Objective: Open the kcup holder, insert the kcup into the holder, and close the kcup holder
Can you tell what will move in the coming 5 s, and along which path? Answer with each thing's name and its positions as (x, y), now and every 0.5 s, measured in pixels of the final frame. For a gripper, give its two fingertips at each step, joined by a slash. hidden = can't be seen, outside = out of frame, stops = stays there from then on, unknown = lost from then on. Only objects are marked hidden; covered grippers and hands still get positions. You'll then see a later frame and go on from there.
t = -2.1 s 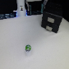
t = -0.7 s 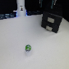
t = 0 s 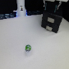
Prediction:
black k-cup holder drawer with silver handle: (52, 18) (52, 18) (52, 18) (52, 18) (52, 18) (52, 19) (52, 20) (51, 22) (51, 23) (50, 25) (50, 26)
robot gripper: (45, 10)/(55, 12) (46, 15)/(55, 17) (47, 18)/(55, 21) (47, 20)/(54, 22) (47, 21)/(54, 23) (47, 23)/(54, 25) (46, 25)/(54, 27) (45, 27)/(53, 30) (44, 30)/(53, 33) (44, 33)/(52, 37) (42, 35)/(52, 40)

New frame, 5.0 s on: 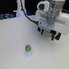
white k-cup with green lid: (28, 50) (28, 50) (28, 50) (28, 50) (28, 50) (28, 50) (29, 49) (32, 42) (40, 30) (48, 19) (53, 16)
robot gripper: (42, 35)/(52, 40) (37, 37)/(48, 45) (31, 39)/(40, 50) (27, 42)/(33, 55) (27, 44)/(32, 57) (27, 47)/(31, 57) (28, 47)/(31, 55) (31, 40)/(35, 47) (38, 28)/(43, 34) (45, 18)/(52, 20) (50, 15)/(56, 18)

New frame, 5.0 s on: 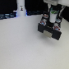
white k-cup with green lid: (53, 16) (53, 16) (54, 16) (53, 18) (52, 19) (51, 20) (51, 22) stops
robot gripper: (50, 15)/(56, 18) (51, 15)/(56, 17) (51, 15)/(56, 17) (50, 17)/(56, 19) (49, 18)/(55, 20) (48, 20)/(54, 22) (48, 19)/(55, 22) (47, 18)/(57, 21) (46, 17)/(58, 20) (45, 22)/(57, 25) (43, 29)/(55, 33)

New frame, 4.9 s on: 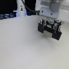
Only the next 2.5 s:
black k-cup holder drawer with silver handle: (50, 26) (50, 26) (50, 24) (51, 22) (52, 20) (52, 18)
robot gripper: (43, 28)/(55, 33) (42, 32)/(54, 34) (43, 31)/(54, 32) (46, 29)/(54, 28) (48, 26)/(55, 24) (51, 23)/(56, 21)

